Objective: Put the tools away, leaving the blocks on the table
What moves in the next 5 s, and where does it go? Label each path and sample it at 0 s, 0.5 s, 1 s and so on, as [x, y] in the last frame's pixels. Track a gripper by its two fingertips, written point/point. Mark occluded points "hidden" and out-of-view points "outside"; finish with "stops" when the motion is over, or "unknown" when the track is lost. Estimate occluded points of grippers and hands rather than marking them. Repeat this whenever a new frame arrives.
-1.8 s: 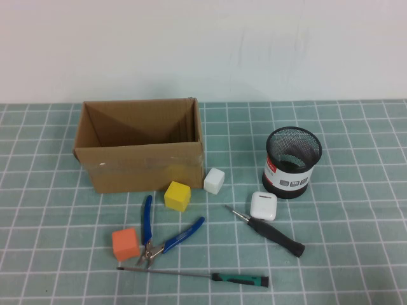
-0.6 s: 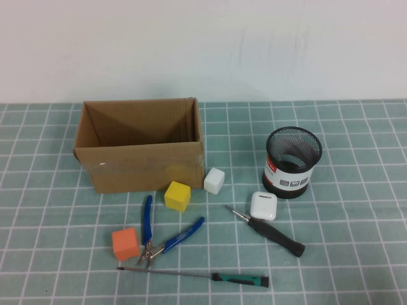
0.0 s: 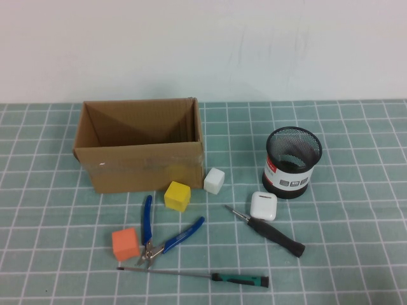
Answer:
blue-handled pliers: [164, 234] [164, 234] [164, 234] [164, 234] [164, 233] [164, 232] [164, 232] [164, 234] [164, 234] [161, 233] [150, 223]
robot's left gripper: outside [2, 226]/[2, 226] [84, 215]/[84, 215] [147, 209]/[150, 211] [142, 208]/[161, 217] [145, 224]/[163, 234] [143, 223]/[161, 232] [175, 225]/[189, 241] [170, 234]/[179, 248] [170, 241]/[173, 245] [164, 238]/[166, 243]

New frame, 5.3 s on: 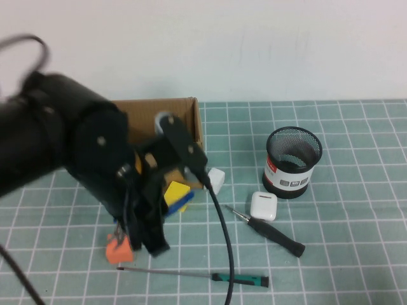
blue-handled pliers: [143, 208] [141, 74] [139, 82] [136, 90] [135, 101] [137, 116] [138, 131] [141, 139] [144, 139] stops
robot's left gripper: [151, 217]/[154, 223] [155, 90]/[158, 96] [151, 99]/[154, 105] [147, 105]/[149, 110] [153, 108]/[155, 113] [154, 113]/[157, 117] [151, 104]/[162, 119] [145, 113]/[150, 118] [193, 264]/[193, 264] outside outside

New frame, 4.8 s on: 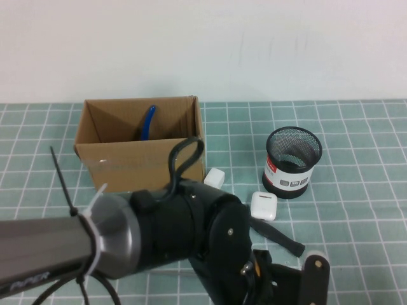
red-handled scissors: hidden hidden hidden hidden hidden hidden [146, 159] [142, 105] [148, 108] [154, 117] hidden
robot's left gripper: outside outside outside outside outside outside [128, 180]/[128, 187] [119, 86]/[120, 92] [134, 108]/[134, 113] [140, 113]/[140, 118] [140, 109]/[140, 123]

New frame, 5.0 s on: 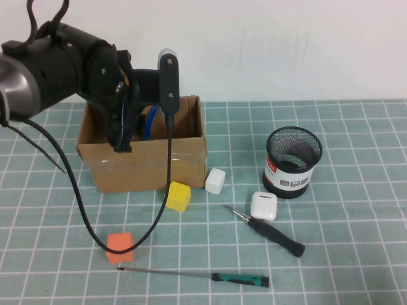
robot's left gripper: [140, 109]/[140, 123] [134, 81]/[135, 87] [79, 154]/[79, 154] [57, 182]/[58, 182] outside outside outside stops

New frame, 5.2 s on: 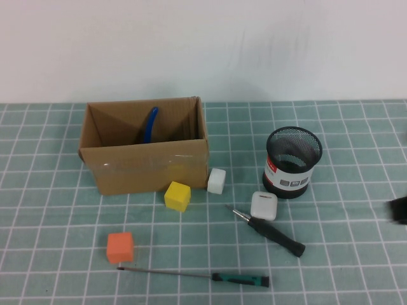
short black screwdriver: [269, 233] [269, 233] [269, 233] [269, 233] [272, 230] [286, 164] [294, 120] [295, 119] [294, 127] [290, 147] [284, 147]
robot's right gripper: [388, 206]/[388, 206] [284, 233]/[298, 215] [274, 229]/[286, 211] [269, 233]/[280, 216] [278, 221]/[278, 221] [306, 141]/[306, 141] [335, 69]/[336, 69] [308, 105]/[309, 105] [298, 111]/[320, 106] [327, 101]/[349, 95] [308, 214]/[313, 210]

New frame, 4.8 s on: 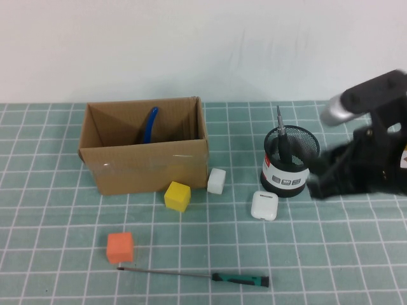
long green-handled screwdriver: [203, 276] [203, 276] [203, 276] [204, 274] [222, 248] [250, 206] [289, 124] [308, 86] [309, 98] [305, 102] [284, 129]
robot's right gripper: [345, 176]/[350, 173] [247, 273]/[249, 263] [218, 275]/[219, 256] [227, 272]/[227, 255] [250, 250]/[250, 250] [321, 218]/[321, 217] [330, 96]/[331, 95] [330, 84]/[331, 84] [321, 105]/[322, 105] [312, 106]/[325, 103] [316, 91]/[333, 87]

